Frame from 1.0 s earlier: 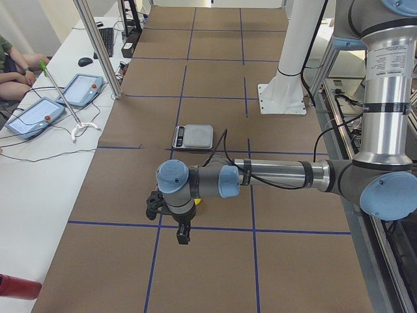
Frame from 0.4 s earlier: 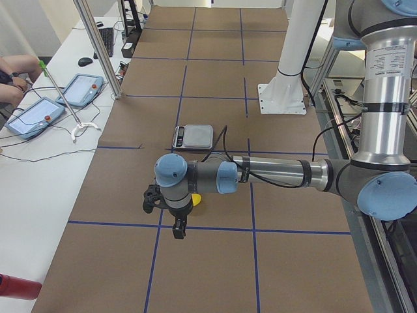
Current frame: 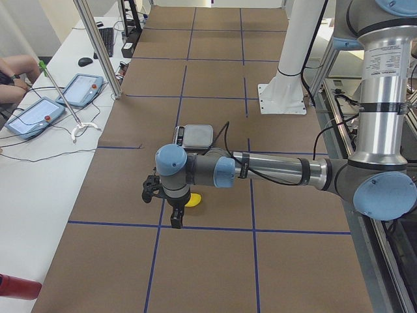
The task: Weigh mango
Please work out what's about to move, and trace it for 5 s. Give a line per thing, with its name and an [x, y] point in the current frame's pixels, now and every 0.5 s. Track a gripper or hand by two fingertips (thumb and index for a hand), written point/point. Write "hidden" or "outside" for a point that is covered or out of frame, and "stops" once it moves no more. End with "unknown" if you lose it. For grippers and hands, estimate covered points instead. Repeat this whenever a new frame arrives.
yellow mango: [187, 200] [187, 200] [187, 200] [187, 200] [185, 181] [184, 152] [190, 131] stops
black robot gripper: [176, 228]/[178, 219] [181, 217]/[183, 208] [185, 209]/[186, 199] [184, 208]/[185, 199] [182, 188]/[184, 179] [182, 158]/[183, 150] [190, 137]/[190, 129] [191, 137]/[190, 129] [191, 140]/[189, 132] [177, 167]/[178, 159] [163, 194]/[166, 187]
human hand on the left: [24, 84]/[25, 90] outside outside outside outside outside outside outside outside outside [7, 85]/[9, 89]

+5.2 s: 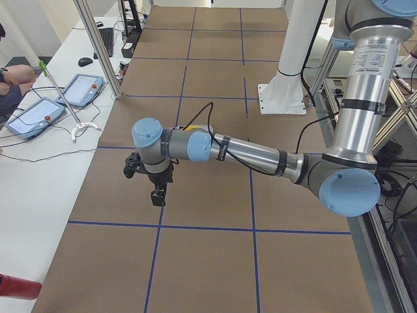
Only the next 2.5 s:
black robot gripper: [158, 205]/[161, 198] [165, 223]/[169, 216] [170, 235]/[174, 228] stops
human hand on the left: [7, 85]/[9, 89] [23, 80]/[25, 83] [34, 76]/[36, 79] stops

